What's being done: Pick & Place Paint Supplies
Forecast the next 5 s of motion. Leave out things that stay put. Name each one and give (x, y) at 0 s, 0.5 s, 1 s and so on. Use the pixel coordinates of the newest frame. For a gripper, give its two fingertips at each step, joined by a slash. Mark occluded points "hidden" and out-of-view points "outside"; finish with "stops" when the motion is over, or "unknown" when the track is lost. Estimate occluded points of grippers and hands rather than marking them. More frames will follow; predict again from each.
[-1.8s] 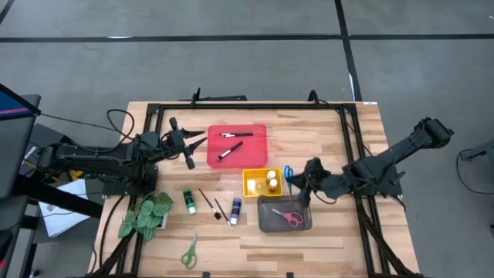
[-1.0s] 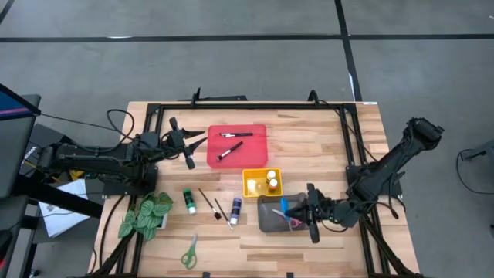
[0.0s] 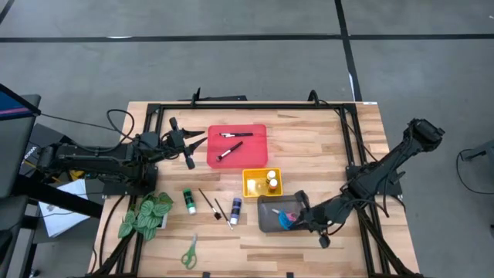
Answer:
blue scissors: (287, 222) (285, 217) (283, 214) (285, 211) (285, 212) (284, 219) stops
robot's right gripper: (289, 228)/(289, 228) (287, 222)/(287, 222) (285, 219)/(285, 219) (289, 218)/(289, 218) (289, 215)/(289, 215) (289, 215)/(289, 215) (283, 210)/(283, 210) (283, 187)/(283, 187) (290, 167)/(290, 167) (295, 164)/(295, 164) (293, 167)/(296, 164)

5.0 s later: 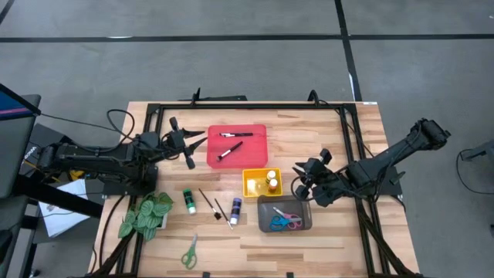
green paint bottle: (189, 201) (189, 201) (189, 201) hidden hidden hidden (189, 201) (195, 200) (205, 199) (212, 197) (216, 194)
robot's left gripper: (206, 132)/(208, 137) (208, 144)/(210, 153) (217, 161)/(217, 175) (208, 200)/(202, 212) (195, 209)/(186, 217) (191, 200)/(182, 208) (195, 202)/(187, 209) (193, 201)/(187, 206) (202, 201)/(198, 207) (214, 187)/(213, 195) (215, 184)/(216, 190)
robot's right gripper: (293, 167)/(296, 164) (295, 170)/(298, 166) (299, 173)/(302, 168) (300, 172)/(302, 167) (298, 172)/(300, 167) (298, 175)/(300, 169) (298, 175)/(300, 170) stops

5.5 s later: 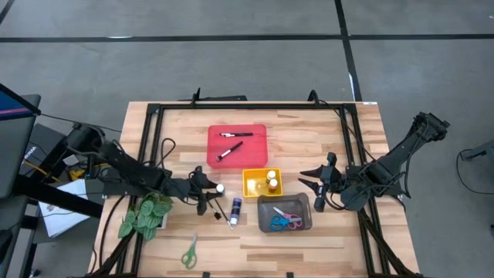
green paint bottle: (219, 191) (223, 192) (222, 193) (223, 195) (223, 195) (223, 195) (223, 194) (226, 188) (238, 176) (247, 176) (255, 176)
robot's left gripper: (221, 187)/(222, 193) (225, 190)/(226, 196) (223, 189)/(224, 198) (221, 191)/(221, 201) (215, 184)/(215, 195) (225, 188)/(224, 199) (226, 188)/(225, 197) (227, 184)/(227, 189) (243, 168)/(243, 174) (255, 171)/(254, 177) (258, 169)/(257, 175)

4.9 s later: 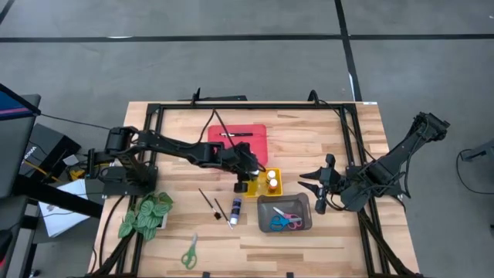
robot's left gripper: (257, 170)/(257, 175) (258, 171)/(258, 176) (256, 170)/(256, 178) (258, 166)/(258, 178) (246, 167)/(245, 178) (230, 201)/(227, 210) (237, 210)/(230, 212) stops

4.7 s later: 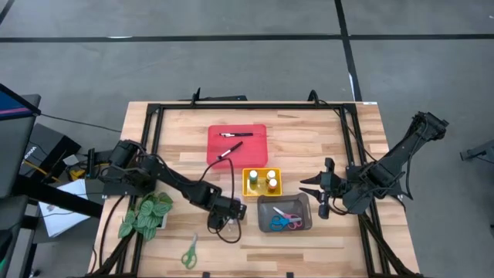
purple paint bottle: (233, 211) (233, 212) (234, 221) (234, 221) (238, 218) (239, 216) (236, 214) stops
robot's left gripper: (238, 211)/(229, 208) (238, 211)/(232, 211) (238, 223)/(233, 228) (237, 218)/(233, 224) (241, 216)/(238, 222) (242, 215)/(238, 222) (240, 210)/(235, 221) (234, 200)/(229, 213) (240, 205)/(234, 219) stops

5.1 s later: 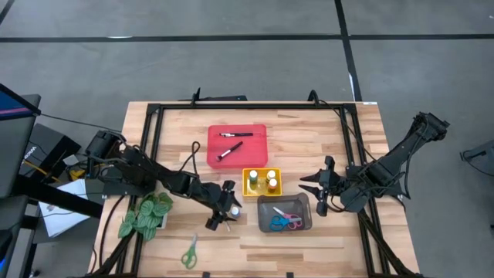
purple paint bottle: (235, 213) (235, 212) (236, 209) (243, 194) (249, 185) (253, 182) (257, 181) (257, 185) (255, 187) stops
robot's left gripper: (241, 208)/(236, 221) (240, 211)/(237, 217) (241, 209)/(239, 215) (250, 184)/(249, 190) (255, 181)/(254, 187) (259, 176)/(258, 182) (262, 179)/(262, 185) (262, 181)/(262, 187) (260, 182)/(260, 188) (260, 186)/(259, 191) (259, 183)/(258, 194)

